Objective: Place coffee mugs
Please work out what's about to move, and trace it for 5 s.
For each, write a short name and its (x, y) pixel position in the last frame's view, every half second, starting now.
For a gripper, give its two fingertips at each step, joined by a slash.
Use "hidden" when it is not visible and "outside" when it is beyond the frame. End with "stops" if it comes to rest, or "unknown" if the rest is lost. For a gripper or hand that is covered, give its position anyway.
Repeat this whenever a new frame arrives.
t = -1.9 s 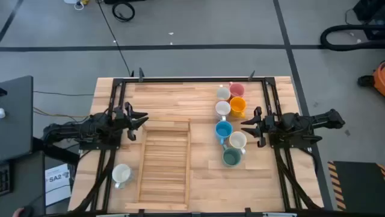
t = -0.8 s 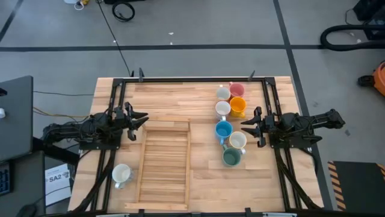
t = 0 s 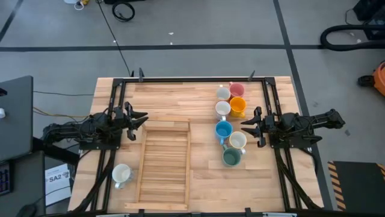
robot's left gripper: (148, 114)/(149, 118) (147, 114)/(147, 117) (134, 104)/(133, 114) (132, 106)/(130, 116) (134, 128)/(131, 137) (123, 144)/(122, 152) (120, 153)/(119, 162) (121, 158)/(120, 168) (124, 158)/(123, 167) (127, 161)/(125, 168) (126, 164)/(125, 165)

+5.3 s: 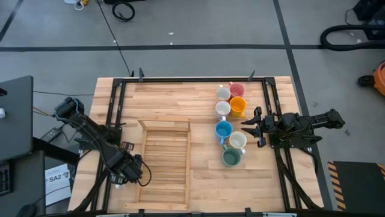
pale blue-white mug: (122, 174) (123, 172) (142, 155) (152, 139) (154, 136) stops
robot's left gripper: (124, 163)/(124, 165) (128, 159)/(128, 160) (143, 142)/(143, 143) (147, 133)/(148, 134) (147, 132)/(148, 132) (147, 131)/(148, 131) (145, 134)/(146, 135) (146, 134)/(148, 135) (144, 133)/(149, 135) (141, 132)/(149, 135) (141, 129)/(149, 132)

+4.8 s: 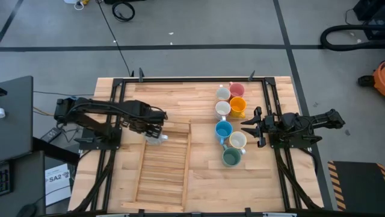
robot's left gripper: (140, 131)/(148, 134) (145, 124)/(150, 129) (161, 119)/(162, 127) stops
robot's right gripper: (241, 128)/(240, 123) (241, 128)/(240, 123) (241, 127)/(241, 122) (254, 116)/(253, 111) (249, 114)/(248, 109) (242, 123)/(242, 118) (242, 133)/(243, 129) (243, 136)/(245, 133) (243, 139)/(246, 136) (242, 140)/(245, 137) (243, 139)/(244, 139)

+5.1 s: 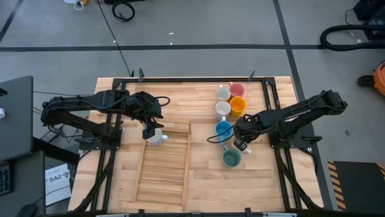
cream mug with yellow rim: (241, 143) (242, 136) (226, 134) (205, 133) (186, 132) (182, 134) (182, 136) (182, 138) stops
robot's left gripper: (163, 118)/(164, 126) (163, 118)/(164, 126) (163, 118)/(164, 126) (162, 117)/(162, 126) (157, 115)/(157, 124) stops
robot's right gripper: (243, 139)/(244, 138) (246, 133)/(246, 132) (234, 117)/(234, 116) (200, 119)/(201, 118) (186, 125)/(186, 124) (182, 129)/(182, 127) (182, 129)/(183, 128) (182, 132)/(182, 130) stops

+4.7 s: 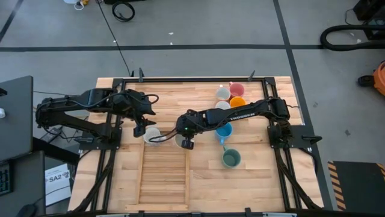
cream mug with yellow rim: (182, 140) (184, 140) (184, 140) (184, 140) (181, 139) (180, 139) (178, 135) (177, 134) (177, 132) stops
robot's right gripper: (181, 133)/(181, 131) (184, 134)/(184, 133) (184, 134)/(184, 133) (183, 134)/(183, 132) (182, 133)/(182, 130) (181, 133)/(182, 129) (178, 130)/(180, 126) (177, 129)/(179, 125) (177, 128)/(179, 123) (176, 124)/(178, 119) (191, 126)/(192, 121)

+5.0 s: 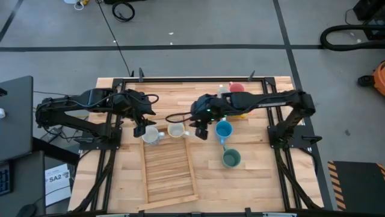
blue mug: (223, 131) (223, 131) (223, 131) (223, 131) (223, 131) (223, 131) (223, 131) (223, 131) (221, 134) (217, 134) (210, 133)
robot's right gripper: (191, 126)/(192, 121) (217, 130)/(218, 125) (233, 126)/(236, 122) (232, 126)/(236, 123) (230, 125)/(234, 122) (230, 127)/(234, 124) (229, 129)/(233, 127) (230, 129)/(231, 127) (228, 128)/(229, 127) (221, 126)/(222, 126) (214, 127)/(214, 126)

